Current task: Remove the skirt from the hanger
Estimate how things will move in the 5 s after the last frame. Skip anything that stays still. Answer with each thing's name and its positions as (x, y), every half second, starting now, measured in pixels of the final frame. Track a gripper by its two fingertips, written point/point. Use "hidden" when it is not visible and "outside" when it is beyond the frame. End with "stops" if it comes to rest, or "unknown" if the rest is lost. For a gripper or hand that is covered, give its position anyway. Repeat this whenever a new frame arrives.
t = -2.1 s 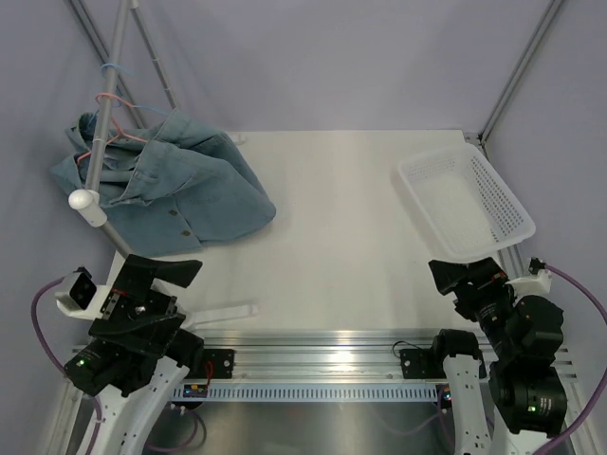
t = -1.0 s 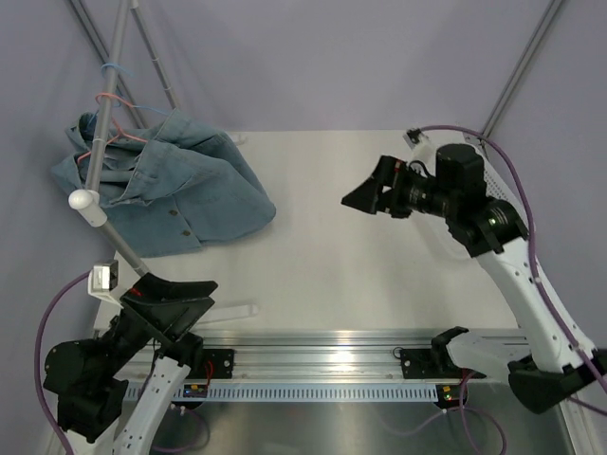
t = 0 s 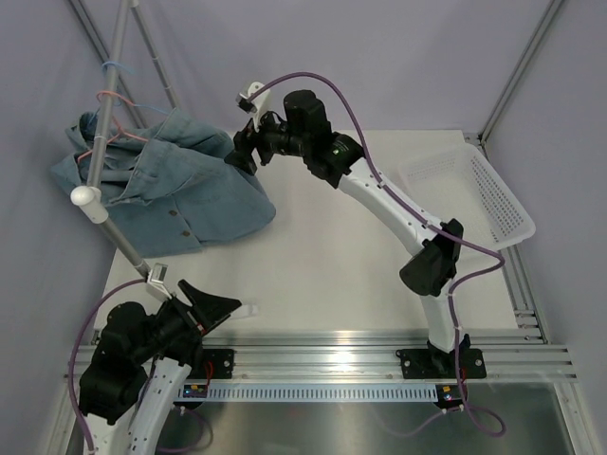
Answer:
blue denim skirt: (171, 196) (170, 195) (167, 195) (163, 196) (144, 207) (163, 225) (213, 242) (247, 233) (268, 236) (287, 244) (294, 243)
pink wire hanger: (131, 149) (131, 146) (129, 149) (125, 154) (103, 166) (115, 189) (171, 205) (206, 196) (226, 194) (259, 194) (269, 193)
robot's left gripper: (229, 311)/(239, 300) (233, 313)/(244, 302) (234, 314)/(244, 303) (234, 315)/(245, 304) (236, 316)/(247, 305) (238, 314)/(248, 305) (231, 302)/(240, 302) (217, 275)/(227, 280) (188, 215)/(201, 221) (182, 144)/(189, 140) (212, 104)/(214, 100)
robot's right gripper: (226, 161)/(240, 137) (220, 177)/(228, 159) (208, 175)/(210, 168) (207, 176)/(207, 176) (189, 176)/(189, 176) (178, 186)/(178, 186) (224, 211)/(224, 211) (267, 208)/(267, 208) (285, 213)/(285, 213) (317, 221)/(317, 221) (324, 221)/(324, 221)

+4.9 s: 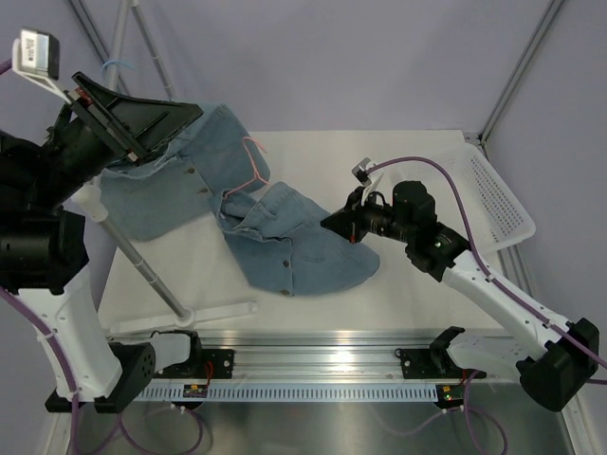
blue denim skirt: (292, 243) (309, 248) (336, 271) (344, 275) (346, 276) (347, 280) (344, 278) (325, 257) (312, 253) (306, 249) (294, 249)
pink wire hanger: (267, 192) (283, 197) (315, 221) (319, 223) (318, 223) (318, 226) (315, 227) (305, 221) (294, 216) (288, 213) (281, 214)
lighter blue denim skirt: (174, 169) (161, 164) stops
robot's left gripper: (196, 106)/(198, 101) (295, 139)/(310, 137) (301, 178)/(320, 182) (286, 193)/(304, 196) (294, 189)/(313, 194) (306, 192)/(322, 196) (316, 193)/(317, 194) (306, 189)/(307, 190) (295, 179)/(296, 179) (293, 180)/(294, 181) (286, 181)/(288, 182)
robot's right gripper: (324, 221)/(324, 221) (342, 229)/(342, 229) (370, 255)/(370, 255) (377, 260)/(377, 260) (376, 263)/(376, 263) (381, 265)/(381, 265) (382, 268)/(386, 264) (380, 271)/(398, 257) (370, 271)/(388, 262) (375, 262)/(389, 256) (376, 250)/(377, 250)

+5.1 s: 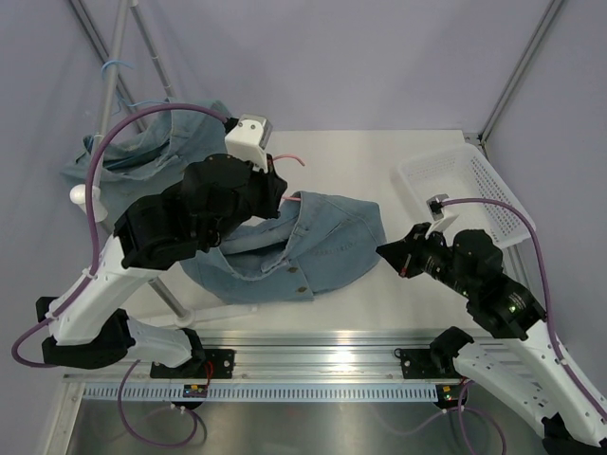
blue denim skirt: (290, 249) (289, 252) (290, 251) (330, 247) (361, 255) (365, 264) (339, 268) (263, 282) (255, 293) (265, 292) (290, 286)
pink wire hanger: (279, 215) (276, 223) (269, 224) (281, 219) (290, 222) (289, 226) (279, 229) (258, 245) (259, 261) (266, 263) (278, 264)
robot's left gripper: (284, 183)/(285, 183) (288, 191)/(289, 192) (275, 192)/(276, 192) (278, 193)/(279, 193) (285, 192)/(286, 192) (284, 198)/(286, 198) (267, 199)/(268, 199) (265, 221)/(266, 222) (277, 237)/(278, 238) (278, 239)/(278, 240) (281, 246)/(281, 247)
robot's right gripper: (378, 248)/(378, 248) (364, 242)/(392, 235) (373, 239)/(373, 239) (408, 234)/(408, 234) (459, 243)/(459, 243) (500, 257)/(500, 257) (454, 220)/(454, 220) (368, 226)/(405, 211) (335, 263)/(350, 239) (336, 260)/(337, 259) (352, 230)/(352, 230)

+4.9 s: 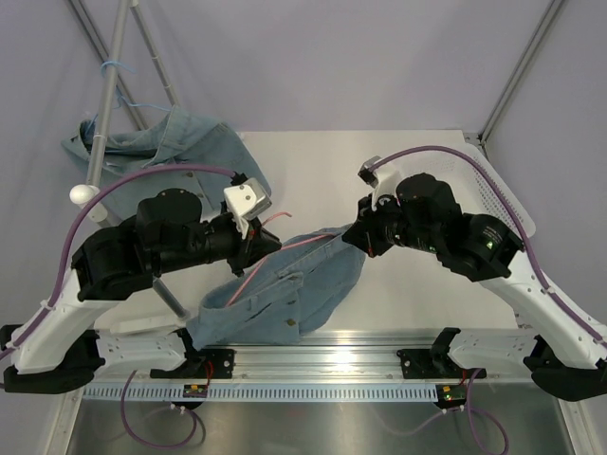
blue denim skirt: (283, 288) (311, 279) (318, 279) (316, 283) (316, 285) (317, 288) (310, 306) (326, 299) (382, 182) (453, 124) (476, 147)
pink wire hanger: (277, 263) (288, 265) (299, 263) (302, 266) (298, 268) (294, 270) (304, 260) (311, 233) (260, 220) (300, 274) (303, 296)
robot's left gripper: (280, 243)/(281, 244) (282, 258)/(282, 260) (290, 263)/(290, 264) (295, 266)/(295, 268) (300, 280)/(300, 282) (265, 274)/(265, 276) (282, 245)/(283, 246) (280, 209)/(281, 210) (230, 212)/(230, 213) (287, 253)/(288, 254) (294, 272)/(295, 273)
robot's right gripper: (348, 234)/(348, 234) (364, 216)/(364, 216) (357, 196)/(357, 196) (372, 192)/(372, 192) (372, 179)/(372, 179) (392, 194)/(392, 194) (357, 215)/(357, 215) (357, 210)/(357, 210) (416, 95)/(416, 95) (512, 31)/(512, 31) (542, 57)/(542, 57)

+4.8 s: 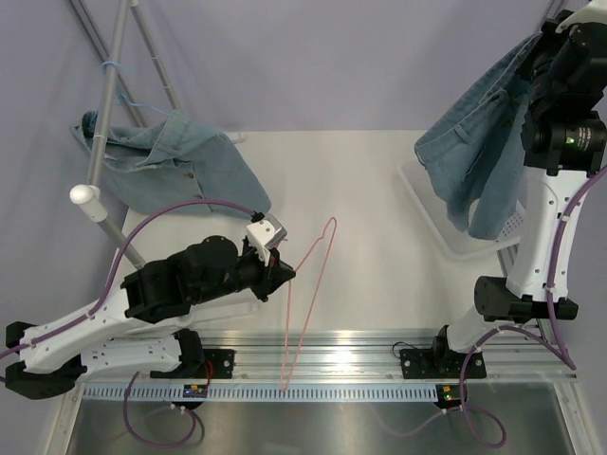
blue denim skirt: (481, 144) (465, 153) (454, 182) (458, 194) (461, 199) stops
pink wire hanger: (303, 296) (303, 296) (305, 296) (310, 290) (310, 287) (316, 257) (309, 235) (300, 233) (293, 239) (290, 237) (327, 229)
robot's left gripper: (295, 271)/(295, 272) (293, 272)/(293, 272) (293, 272)/(294, 273) (300, 265)/(301, 266) (301, 252)/(302, 252) (297, 228)/(298, 228) (293, 198)/(294, 198) (285, 199)/(286, 200) (283, 207)/(284, 208) (280, 209)/(281, 209) (274, 202)/(313, 210)
robot's right gripper: (541, 39)/(541, 39) (520, 83)/(520, 83) (502, 139)/(502, 139) (468, 189)/(496, 202) (414, 169)/(435, 183) (356, 252)/(376, 247) (362, 282)/(373, 277) (341, 295)/(356, 286) (326, 297)/(331, 293) (323, 297)/(323, 297) (358, 302)/(358, 302)

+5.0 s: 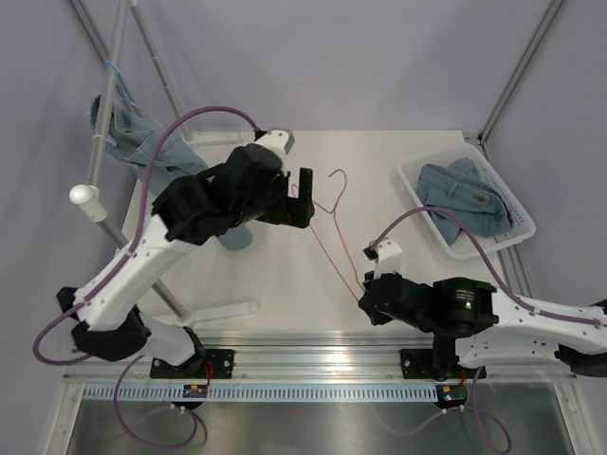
pink wire hanger: (330, 228) (350, 218) (330, 195) (248, 199) (173, 191) (157, 194) (154, 175) (130, 184) (134, 207) (116, 218) (135, 218)
robot's left gripper: (274, 203)/(312, 211) (294, 283)/(310, 297) (302, 334)/(314, 364) (319, 334)/(333, 368) (312, 334)/(327, 367) (305, 338)/(321, 370) stops
robot's right gripper: (362, 302)/(362, 302) (388, 300)/(388, 300) (385, 274)/(385, 274) (320, 263)/(320, 263) (264, 235)/(264, 235) (250, 230)/(250, 230) (254, 216)/(254, 216) (235, 221)/(235, 221) (231, 236)/(231, 235) (230, 254)/(243, 218) (253, 173)/(287, 146)

